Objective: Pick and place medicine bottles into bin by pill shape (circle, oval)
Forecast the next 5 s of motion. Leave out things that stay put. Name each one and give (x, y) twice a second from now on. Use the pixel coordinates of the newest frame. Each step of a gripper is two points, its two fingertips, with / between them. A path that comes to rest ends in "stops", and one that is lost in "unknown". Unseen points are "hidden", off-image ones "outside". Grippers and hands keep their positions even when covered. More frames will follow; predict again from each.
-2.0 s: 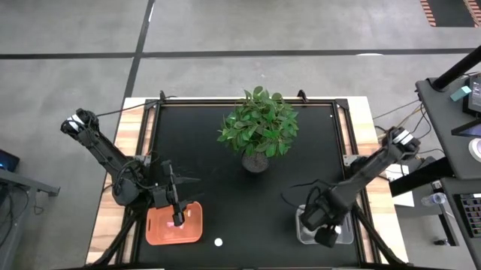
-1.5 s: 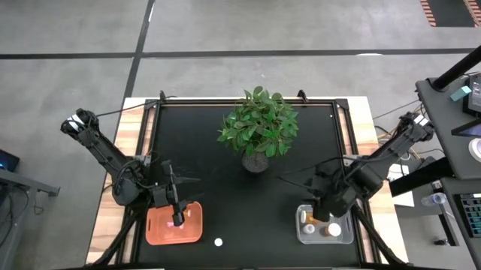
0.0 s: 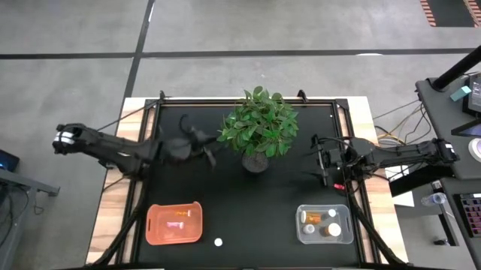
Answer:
left gripper: (223, 147)/(220, 136) (222, 133)/(220, 123) (228, 130)/(226, 119) (228, 130)/(227, 117) (228, 129)/(227, 116) (230, 128)/(228, 115) (233, 127)/(231, 115) (236, 128)/(234, 115) (238, 128)/(236, 117) (238, 127)/(237, 120) (238, 127)/(237, 121)
right gripper: (301, 156)/(303, 173) (303, 149)/(302, 166) (305, 142)/(303, 158) stops

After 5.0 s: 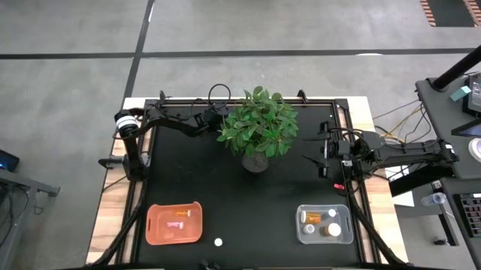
green pill bottle with white cap: hidden hidden hidden hidden (222, 170) hidden hidden hidden hidden (165, 218) (166, 218)
left gripper: (238, 127)/(237, 121) (239, 128)/(237, 122) (236, 135)/(234, 129) (230, 147)/(228, 140) (223, 174)/(224, 167) (187, 205)/(192, 201) (167, 218)/(173, 214) (164, 220)/(169, 215) (165, 221)/(173, 215) (168, 223)/(179, 214) (189, 227)/(201, 220)

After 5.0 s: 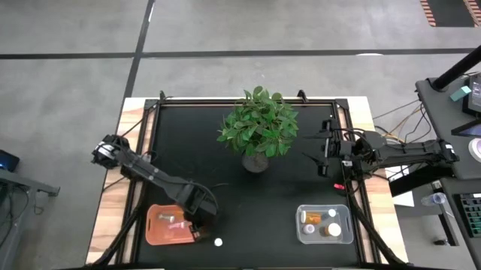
left gripper: (189, 227)/(201, 220) (208, 239)/(219, 232) (211, 245)/(224, 237) (213, 241)/(222, 230) (213, 237)/(219, 222) (210, 232)/(213, 217) (209, 229)/(211, 211) (207, 221)/(207, 203) (206, 211)/(205, 196) stops
right gripper: (304, 137)/(302, 153) (304, 137)/(302, 153) (305, 136)/(304, 152) (309, 152)/(310, 168) (310, 171)/(315, 188) (298, 204)/(307, 220) (279, 227)/(283, 244) (248, 236)/(251, 252) (218, 236)/(220, 252) (214, 235)/(216, 250) (214, 236)/(216, 249)

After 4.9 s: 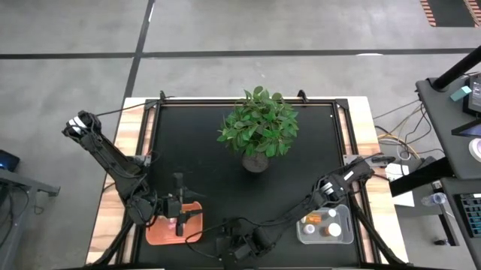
dark pill bottle with white cap: hidden hidden hidden hidden hidden hidden hidden hidden (262, 243) (292, 235) (320, 228)
right gripper: (214, 235)/(216, 250) (215, 237)/(216, 247) (215, 238)/(216, 245) (215, 238)/(216, 245) (215, 238)/(216, 245) (224, 239)/(226, 246) (239, 242)/(240, 249) (251, 242)/(252, 249) (259, 240)/(260, 247) (289, 232)/(289, 239) (317, 225)/(316, 232)

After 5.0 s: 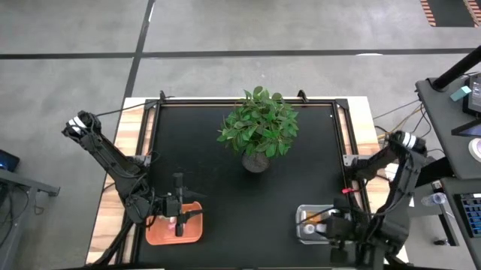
left gripper: (206, 211)/(205, 196) (206, 211)/(205, 196) (206, 211)/(205, 196) (206, 211)/(205, 196) (204, 208)/(204, 193) (201, 206)/(203, 190) (198, 202)/(201, 186) stops
right gripper: (317, 225)/(316, 232) (319, 224)/(318, 231) (320, 222)/(319, 231) (321, 220)/(320, 232) (314, 196)/(314, 209) (304, 168)/(306, 179) (294, 141)/(297, 151) (289, 125)/(291, 134) (278, 113)/(277, 124) (273, 113)/(272, 123) (270, 115)/(269, 124)

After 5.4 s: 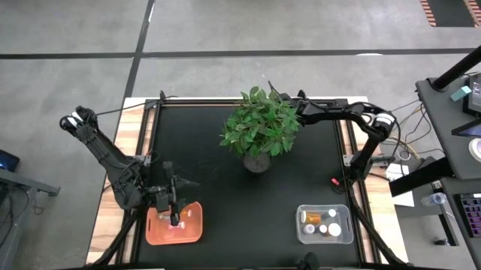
left gripper: (197, 201)/(200, 184) (197, 201)/(200, 184) (197, 201)/(200, 184) (197, 201)/(200, 184) (197, 201)/(200, 184) (197, 201)/(200, 184) (197, 200)/(200, 183) (197, 200)/(200, 183) (200, 203)/(203, 186) (214, 208)/(216, 194) (218, 190)/(220, 176)
right gripper: (268, 117)/(267, 124) (267, 118)/(266, 124) (274, 115)/(273, 121) (292, 149)/(292, 156) (311, 184)/(310, 191) (322, 205)/(322, 213) (322, 205)/(321, 214) (312, 202)/(313, 215) (292, 209)/(298, 217) (283, 189)/(291, 189) (298, 179)/(301, 182)

